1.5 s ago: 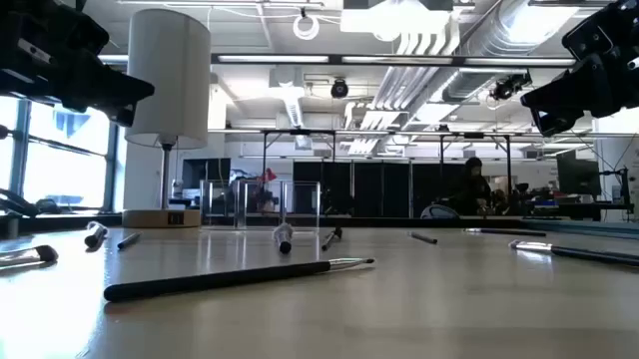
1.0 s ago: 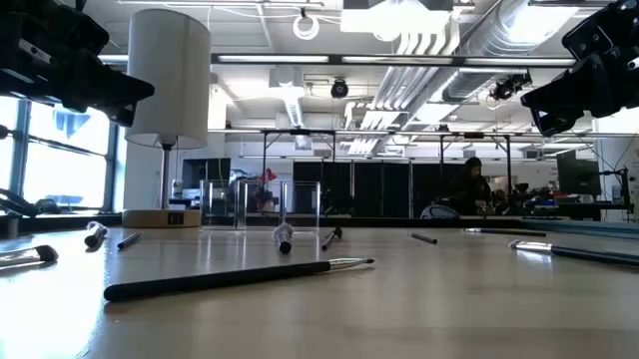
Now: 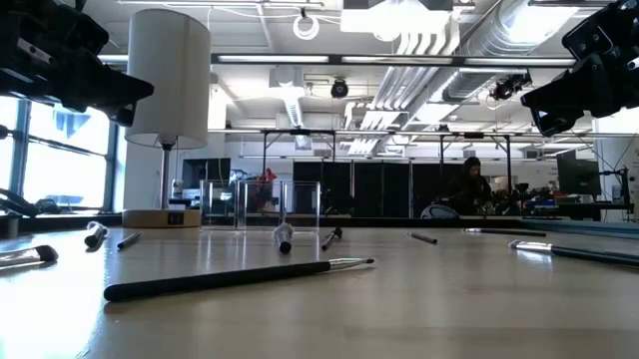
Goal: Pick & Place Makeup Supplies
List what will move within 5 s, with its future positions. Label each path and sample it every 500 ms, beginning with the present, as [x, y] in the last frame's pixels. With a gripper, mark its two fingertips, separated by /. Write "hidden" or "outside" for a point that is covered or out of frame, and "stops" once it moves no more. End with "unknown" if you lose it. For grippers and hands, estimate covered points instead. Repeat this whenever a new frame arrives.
thick black makeup brush with silver ferrule: [284, 237] [284, 237] [284, 237] [284, 237] [284, 237] [284, 237] [284, 237] [284, 237] [284, 239] [290, 232] [303, 193]
robot's left gripper: [150, 89]/[150, 89] [150, 89]/[150, 89] [150, 88]/[150, 88] [181, 58]/[181, 58] [265, 49]/[265, 49] [305, 75]/[305, 75] [289, 168]/[289, 168] [284, 206]/[302, 203] [284, 240]/[302, 238] [284, 240]/[290, 239] [319, 140]/[319, 140]

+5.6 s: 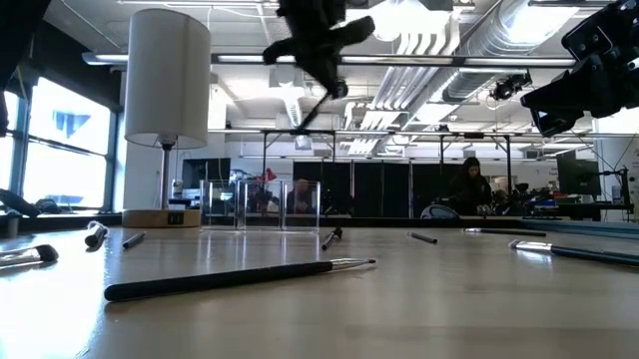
thick black makeup brush with silver ferrule: [316, 109] [292, 133] [273, 149] [263, 163] [264, 184] [258, 198] stops
robot's left gripper: [332, 92]/[332, 92] [304, 99]/[304, 99] [287, 114]/[287, 114] [280, 127]/[280, 127] [273, 141]/[277, 139] [306, 67]/[309, 64] [306, 63]/[306, 63] [284, 127]/[285, 127] [239, 172]/[239, 172] [213, 165]/[213, 165] [221, 138]/[221, 138]
robot's right gripper: [525, 101]/[525, 101] [526, 105]/[526, 105] [526, 107]/[526, 107] [526, 107]/[526, 107] [526, 107]/[526, 107] [526, 107]/[526, 107] [521, 109]/[521, 109] [516, 104]/[516, 104] [498, 65]/[498, 65] [452, 119]/[452, 119] [460, 197]/[466, 196]

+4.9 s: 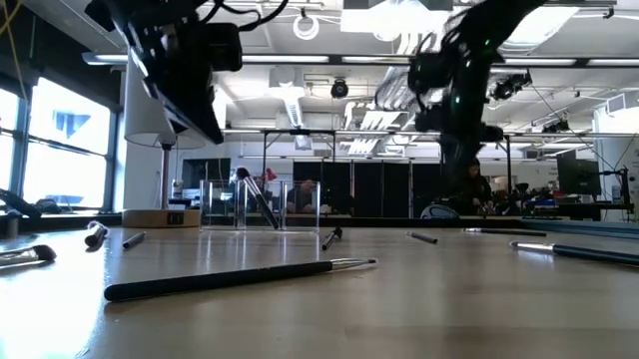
thin black eyeshadow brush: [505, 231] [505, 231] [505, 231] [505, 231] [504, 214] [459, 163] [359, 114] [306, 126] [308, 179] [306, 192] [305, 197]
robot's left gripper: [222, 139]/[222, 139] [221, 137]/[221, 137] [221, 137]/[221, 137] [222, 137]/[222, 137] [218, 139]/[218, 139] [218, 139]/[218, 139] [219, 138]/[219, 138] [221, 136]/[221, 136] [230, 139]/[230, 138] [248, 138]/[255, 126] [244, 141]/[252, 128]
robot's right gripper: [453, 180]/[457, 180] [462, 216]/[468, 215] [462, 229]/[468, 229] [471, 238]/[471, 238] [474, 204]/[474, 204] [443, 141]/[443, 141] [351, 71]/[351, 71] [309, 91]/[309, 91] [304, 137]/[304, 138] [324, 98]/[329, 104] [346, 131]/[351, 136]

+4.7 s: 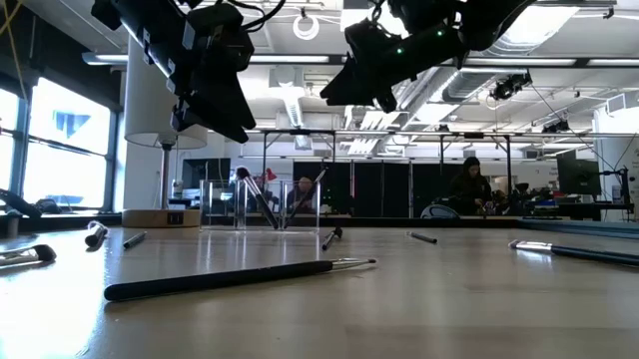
thick round-headed makeup brush: [96, 234] [96, 234] [96, 234] [96, 234] [107, 220] [158, 152] [202, 104] [219, 134] [230, 159] [231, 175] [232, 191]
robot's left gripper: [248, 138]/[255, 126] [181, 167]/[197, 159] [87, 193]/[115, 193] [70, 227]/[100, 225] [75, 240]/[90, 239] [147, 195]/[148, 194] [216, 79]/[217, 79] [246, 115]/[246, 115] [238, 133]/[238, 133] [239, 129]/[239, 129] [244, 154]/[250, 156]
robot's right gripper: [322, 95]/[327, 101] [393, 170]/[395, 171] [412, 198]/[412, 199] [425, 196]/[425, 197] [426, 195]/[426, 196] [438, 208]/[438, 208] [459, 181]/[459, 181] [455, 175]/[455, 175] [447, 177]/[447, 177] stops

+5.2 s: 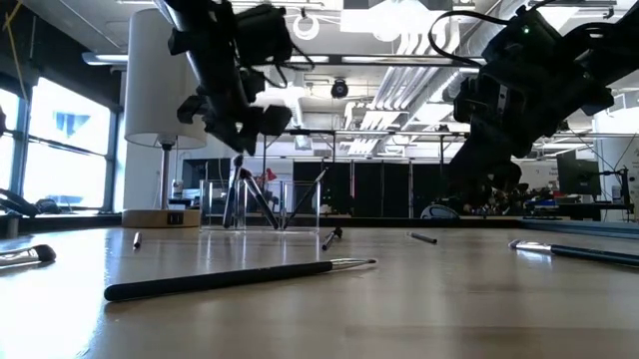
thick round-headed makeup brush: [232, 191] [228, 192] [226, 192] [226, 192] [226, 192] [226, 192] [226, 192] [226, 192] [225, 192] [219, 193] [217, 193]
slim black brush with long silver ferrule: [581, 253] [581, 253] [581, 253] [581, 253] [581, 253] [581, 253] [571, 225] [508, 178] [379, 127] [316, 146] [302, 175]
robot's left gripper: [245, 151]/[255, 153] [313, 101]/[323, 96] [256, 134]/[256, 134] [172, 126]/[172, 126] [159, 116]/[159, 116] [157, 118]/[157, 118] [153, 118]/[153, 118] [155, 118]/[155, 118] [177, 122]/[177, 122] [186, 122]/[186, 122] [185, 122]/[185, 122]
robot's right gripper: [444, 175]/[444, 176] [444, 176]/[444, 176] [447, 170]/[447, 170] [448, 140]/[448, 140] [518, 216]/[526, 215] [508, 248]/[520, 246] [500, 229]/[500, 229] [491, 176]/[491, 176] [370, 99]/[370, 99] [296, 100]/[296, 100] [297, 137]/[299, 138]

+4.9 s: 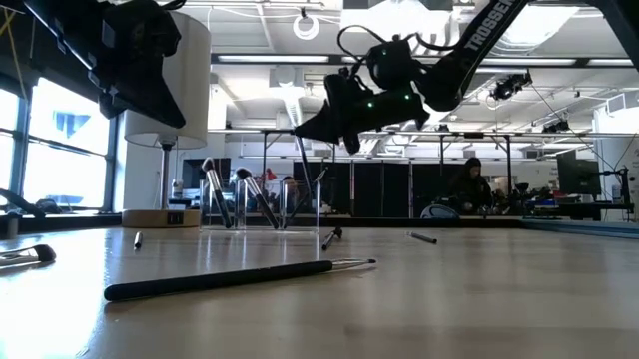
slim black brush with long silver ferrule: [305, 170] [294, 194] stops
black angled brush with silver ferrule: [16, 257] [16, 257] [16, 257] [16, 257] [16, 257] [16, 257] [16, 257] [44, 244] [184, 179] [314, 118] [300, 114]
robot's left gripper: [185, 123]/[185, 123] [187, 122]/[187, 122] [184, 127]/[190, 117] [182, 130]/[196, 111] [97, 188]/[131, 173] [23, 215]/[65, 209] [22, 273]/[63, 274] [87, 272]/[90, 272] [240, 162]/[240, 162] [333, 84]/[333, 84] [301, 89]/[301, 89]
robot's right gripper: [296, 130]/[297, 131] [304, 109]/[308, 116] [410, 109]/[413, 111] [507, 158]/[511, 159] [537, 212]/[539, 213] [523, 198]/[525, 200] [514, 188]/[516, 190] [516, 188]/[517, 190] [514, 186]/[515, 189] [502, 182]/[503, 184] [483, 175]/[485, 177]

